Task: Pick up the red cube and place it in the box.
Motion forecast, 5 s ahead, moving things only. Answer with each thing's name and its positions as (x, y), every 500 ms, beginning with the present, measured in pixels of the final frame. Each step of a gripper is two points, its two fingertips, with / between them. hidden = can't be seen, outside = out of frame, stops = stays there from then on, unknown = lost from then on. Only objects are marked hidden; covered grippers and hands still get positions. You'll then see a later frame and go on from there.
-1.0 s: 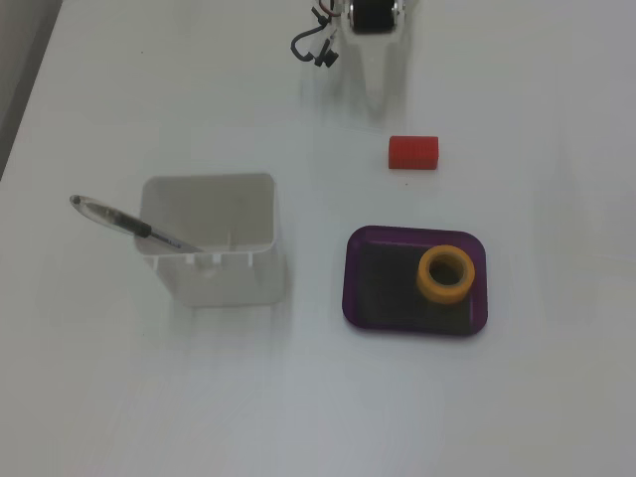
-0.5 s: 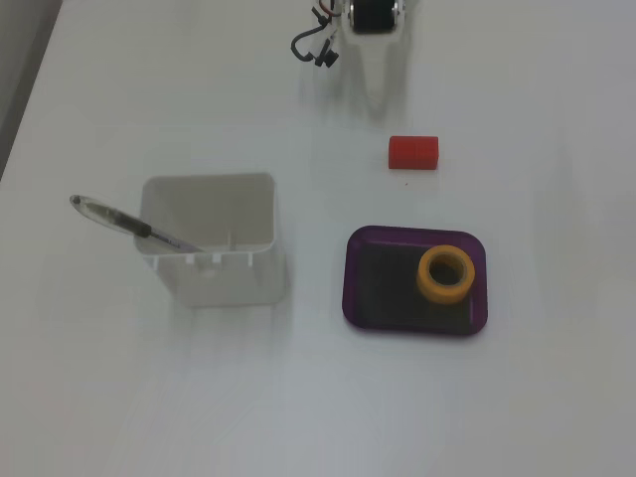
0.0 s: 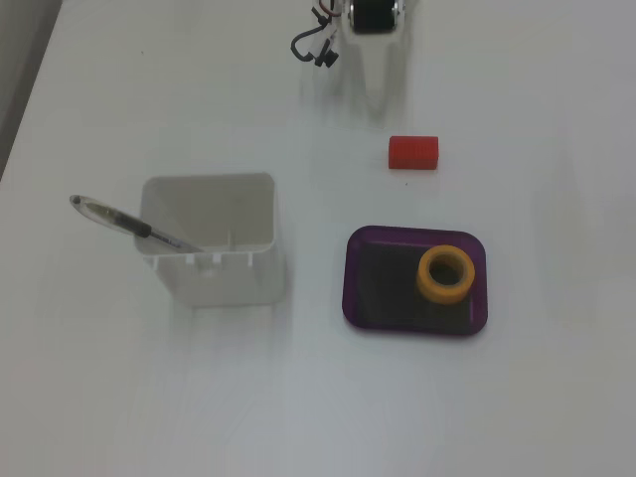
red block: (413, 153) (413, 153) (413, 153) (413, 153) (414, 152) (418, 149) (435, 178) (422, 219) (383, 253) (385, 262) (387, 269)
gripper: (373, 103)/(373, 103) (375, 85)/(375, 85) (402, 108)/(402, 122) (431, 127)/(433, 152) (415, 151)/(414, 177) (414, 153)/(414, 160) (443, 171)/(445, 175) (395, 246)/(396, 251) (385, 255)/(385, 261) (386, 255)/(386, 262) (384, 244)/(385, 261)

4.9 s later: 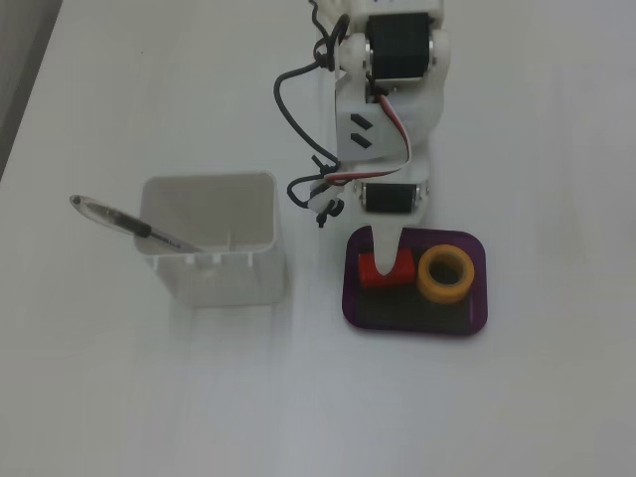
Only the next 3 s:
gripper: (385, 245)/(385, 262) (391, 201)/(392, 216) (394, 35)/(395, 38) (384, 47)/(385, 49) (379, 92)/(379, 92) (377, 109)/(377, 113) (375, 111)/(375, 111)

